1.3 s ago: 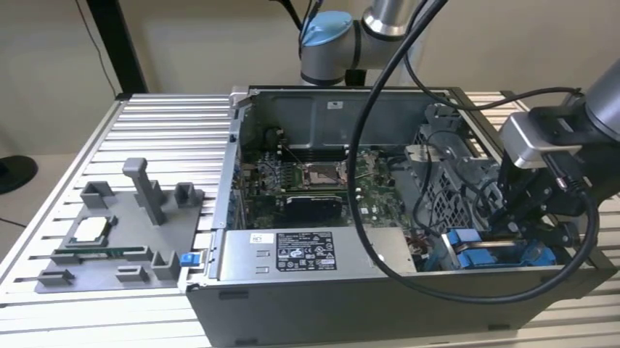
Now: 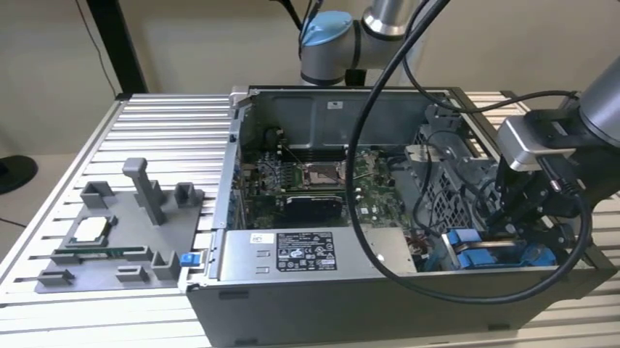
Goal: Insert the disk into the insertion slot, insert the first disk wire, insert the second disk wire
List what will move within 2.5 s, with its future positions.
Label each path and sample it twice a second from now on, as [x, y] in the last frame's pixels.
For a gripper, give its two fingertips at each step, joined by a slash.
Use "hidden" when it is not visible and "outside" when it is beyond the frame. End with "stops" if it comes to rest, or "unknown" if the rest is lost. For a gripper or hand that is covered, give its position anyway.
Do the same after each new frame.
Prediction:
gripper: [496, 227]/[496, 227] [491, 187]/[523, 250] [499, 174]/[534, 238] [507, 160]/[546, 225] [512, 152]/[552, 218] [512, 152]/[552, 218]

